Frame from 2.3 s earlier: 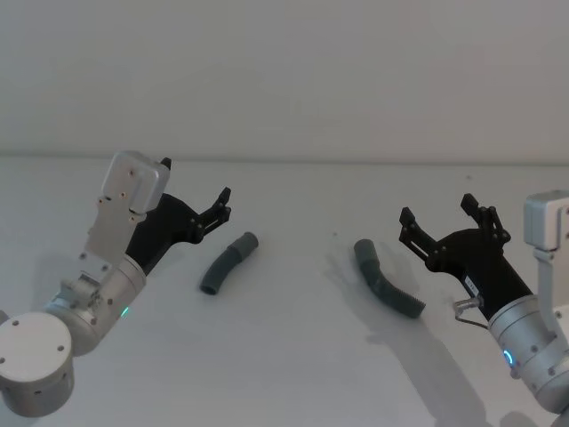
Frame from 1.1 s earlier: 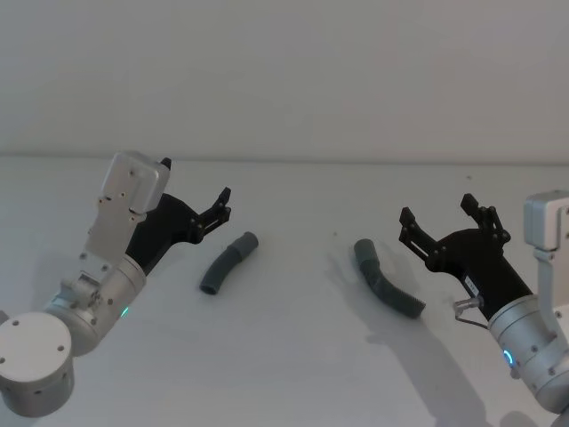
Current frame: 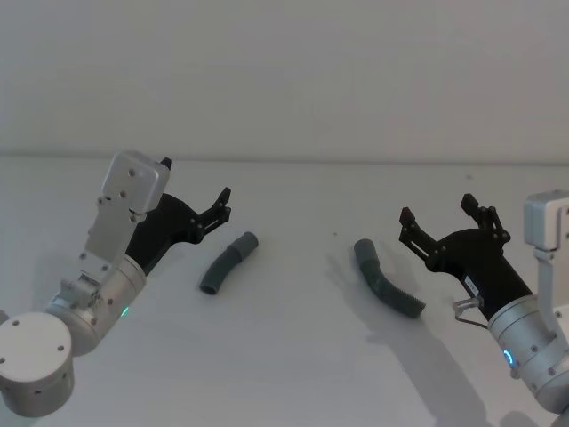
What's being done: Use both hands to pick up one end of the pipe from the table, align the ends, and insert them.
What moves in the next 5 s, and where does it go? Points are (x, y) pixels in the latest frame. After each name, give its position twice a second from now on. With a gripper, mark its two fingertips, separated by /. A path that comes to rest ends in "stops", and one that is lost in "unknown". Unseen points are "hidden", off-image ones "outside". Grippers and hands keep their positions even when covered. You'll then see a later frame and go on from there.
left gripper: (166, 160)/(227, 189) (175, 154)/(234, 182) (187, 147)/(243, 173) (198, 154)/(252, 178) (217, 180)/(266, 206) (218, 199)/(266, 224) (220, 215)/(267, 238) (224, 219)/(271, 243) (228, 222)/(274, 246) (232, 225)/(276, 250) (235, 228)/(278, 253)
right gripper: (406, 210)/(468, 197) (398, 205)/(458, 190) (384, 198)/(442, 182) (349, 202)/(401, 181) (342, 213)/(394, 194) (340, 228)/(391, 211) (339, 241)/(389, 226) (345, 250)/(395, 232) (351, 259)/(400, 241) (351, 264)/(399, 245) (350, 267)/(398, 247)

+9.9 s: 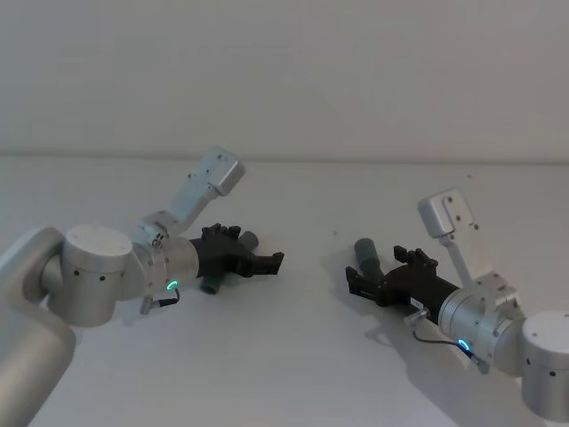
gray hose with white connector: (229, 261) (229, 261) (229, 261) (232, 263) (240, 266) (242, 267) (243, 264) (247, 248) (250, 222) (253, 196) (254, 173)
gray corrugated hose: (383, 285) (383, 285) (383, 285) (383, 285) (382, 284) (380, 283) (380, 280) (384, 268) (394, 246) (401, 229) (394, 235)
left gripper: (237, 229)/(281, 254) (241, 231)/(284, 257) (243, 233)/(285, 260) (246, 235)/(283, 259) (252, 239)/(276, 254) (255, 241)/(273, 253) (258, 238)/(275, 251) (265, 225)/(280, 240) (274, 203)/(284, 223) (283, 182)/(288, 205) (291, 166)/(290, 185)
right gripper: (349, 269)/(397, 248) (350, 275)/(398, 254) (351, 281)/(397, 260) (355, 282)/(390, 265) (364, 280)/(382, 270) (368, 279)/(380, 273) (368, 277)/(380, 271) (373, 265)/(384, 258) (383, 244)/(393, 233) (389, 229)/(399, 215) (384, 238)/(391, 222)

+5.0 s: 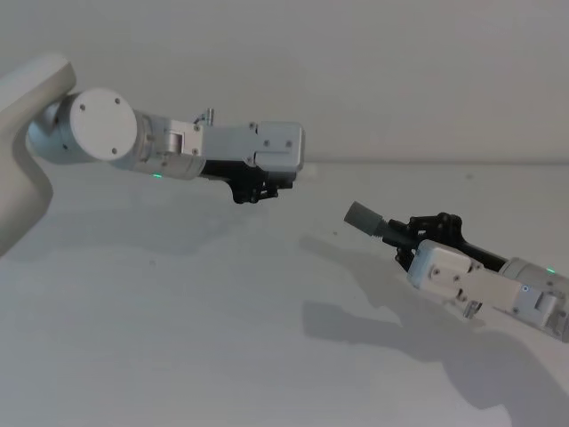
gray hose with white connector: (254, 173) (254, 176) (257, 195) (258, 204) stops
gray corrugated hose: (394, 235) (382, 234) (379, 235) (375, 236) (369, 233) (364, 227) (366, 220) (363, 222) (363, 219) (363, 218) (359, 222)
left gripper: (291, 166)/(290, 185) (293, 170)/(291, 189) (294, 192)/(293, 210) (295, 202)/(294, 220) stops
right gripper: (384, 238)/(391, 222) (373, 238)/(379, 223) (370, 241)/(374, 224) (365, 242)/(370, 225) (358, 239)/(363, 222) (353, 233)/(358, 216) (355, 226)/(359, 209) (352, 229)/(357, 211) (353, 225)/(357, 207) (353, 225)/(357, 207) (349, 229)/(354, 211)

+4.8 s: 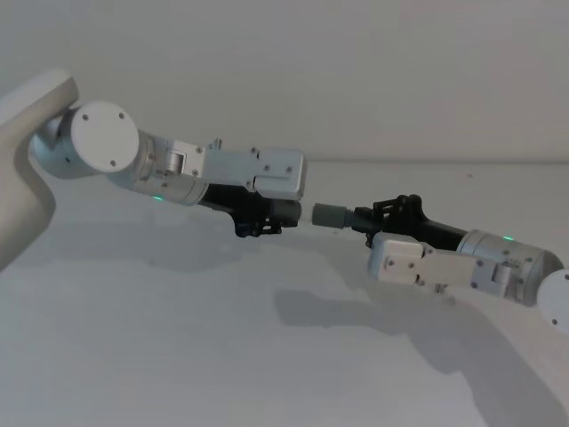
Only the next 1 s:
gray corrugated hose: (362, 221) (355, 225) (351, 226)
right gripper: (352, 227)/(357, 209) (345, 232)/(349, 214) (341, 232)/(346, 214)

